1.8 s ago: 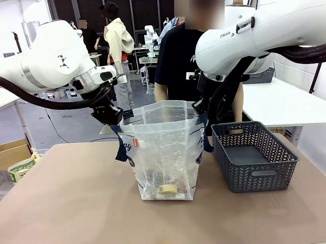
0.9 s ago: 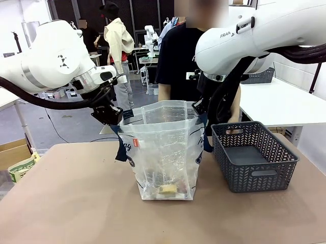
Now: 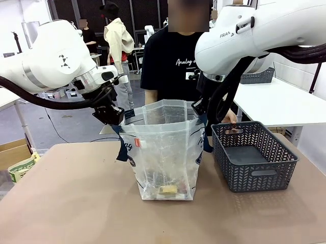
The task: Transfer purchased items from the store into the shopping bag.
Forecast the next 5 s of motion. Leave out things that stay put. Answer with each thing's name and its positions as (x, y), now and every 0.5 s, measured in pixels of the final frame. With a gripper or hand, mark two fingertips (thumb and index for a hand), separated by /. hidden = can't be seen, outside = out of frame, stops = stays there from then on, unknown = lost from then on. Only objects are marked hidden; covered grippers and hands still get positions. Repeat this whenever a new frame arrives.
dark gray plastic basket: (253, 157) (250, 139) (262, 105) (273, 98) (285, 94) (292, 95) stops
hand on the left: (158, 142)/(155, 148) (165, 139)/(163, 146) (222, 121)/(224, 127) (249, 103)/(252, 106) (273, 92)/(278, 94) (281, 93)/(286, 95) (255, 106)/(256, 110) (221, 128)/(218, 133) (211, 137)/(207, 142) (212, 137)/(208, 142) (207, 134)/(207, 140)
hand on the right: (234, 123)/(234, 131) (234, 109)/(235, 119) (235, 88)/(231, 98) (246, 86)/(246, 93) (257, 84)/(261, 89) (266, 85)/(269, 89) outside outside outside outside outside
robot's left gripper: (121, 133)/(120, 133) (128, 130)/(127, 130) (145, 130)/(144, 130) (147, 130)/(146, 130) (154, 130)/(152, 130) (159, 132)/(158, 132) (159, 132)/(158, 132) (165, 128)/(161, 130) (170, 120)/(158, 127) (173, 127)/(156, 135) (177, 139)/(158, 144)
robot's right gripper: (203, 126)/(203, 126) (196, 126)/(196, 126) (182, 128)/(182, 128) (183, 128)/(183, 128) (180, 127)/(180, 127) (170, 127)/(170, 127) stops

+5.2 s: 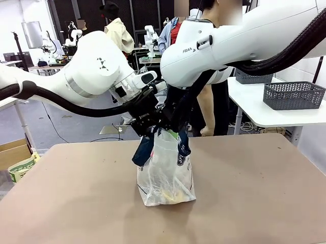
translucent shopping bag with navy handles: (165, 155) (165, 155) (166, 155) (166, 154) (166, 153) (166, 153) (166, 153) (166, 153) (166, 153) (166, 153) (160, 149)
dark gray plastic basket: (255, 74) (254, 74) (252, 76) (257, 85) (275, 85) stops
hand on the left: (202, 132)/(205, 139) (204, 134)/(207, 140) (204, 134)/(207, 140) (205, 134)/(209, 140) (203, 134)/(206, 140) (204, 134)/(207, 140) (206, 134)/(209, 140) (199, 134)/(202, 140) (190, 132)/(192, 137) (186, 127)/(188, 132) (185, 124)/(187, 129)
hand on the right: outside (239, 72)/(242, 75) (237, 70)/(239, 74) (249, 79)/(248, 84) (266, 78)/(265, 84) (267, 77)/(265, 83) outside outside outside (188, 108)/(190, 113) (189, 109)/(191, 114)
robot's left gripper: (176, 139)/(157, 144) (171, 139)/(161, 141) (166, 140)/(165, 141) (165, 138)/(163, 139) (165, 139)/(163, 140) (165, 139)/(163, 139) (165, 139)/(163, 139) (165, 139)/(163, 139) (165, 139)/(164, 139) (165, 139)/(164, 139) (156, 135)/(155, 135)
robot's right gripper: (170, 128)/(170, 128) (170, 129)/(170, 129) (170, 129)/(170, 129) (169, 127)/(168, 127) (179, 121)/(165, 119) (197, 106)/(173, 99) (206, 101)/(186, 97) (233, 104)/(220, 105) (245, 112)/(232, 112) stops

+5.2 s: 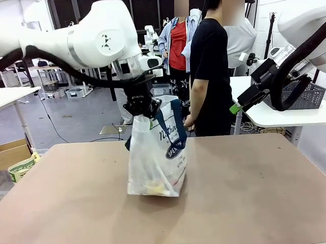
translucent shopping bag with navy handles: (157, 146) (127, 139) (96, 132) (65, 125) (47, 141) (46, 146) (44, 151) stops
hand on the right: (190, 109)/(191, 114) (190, 111)/(191, 116) (191, 113)/(190, 118) (191, 115)/(190, 120) (191, 114)/(190, 120) (192, 115)/(191, 121) (193, 115)/(192, 121) (193, 115)/(193, 121) (190, 114)/(191, 121) (184, 113)/(186, 119) (185, 116)/(188, 122)
robot's left gripper: (150, 127)/(149, 127) (134, 107)/(132, 106) (101, 95)/(99, 95) (60, 103)/(58, 103) (35, 121)/(33, 121) (31, 134)/(29, 134) (32, 139)/(30, 138) (32, 138)/(30, 138) (39, 134)/(28, 133) (51, 123)/(31, 122) (63, 115)/(48, 112)

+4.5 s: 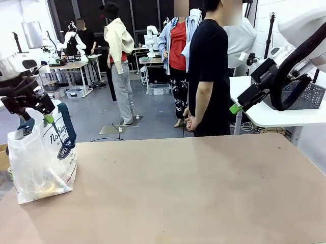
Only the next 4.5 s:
hand on the left: (186, 120)/(188, 129) (187, 122)/(190, 130) (188, 124)/(192, 132) (189, 127)/(193, 134) (189, 128)/(193, 135) stops
hand on the right: (184, 113)/(186, 119) (185, 116)/(188, 122) (186, 119)/(190, 124) (187, 123)/(191, 127) (187, 125)/(192, 129) stops
robot's left gripper: (51, 123)/(31, 122) (63, 115)/(48, 112) (65, 115)/(53, 111) (65, 115)/(52, 111) (73, 105)/(64, 103) (87, 103)/(81, 98) (91, 112)/(86, 105) stops

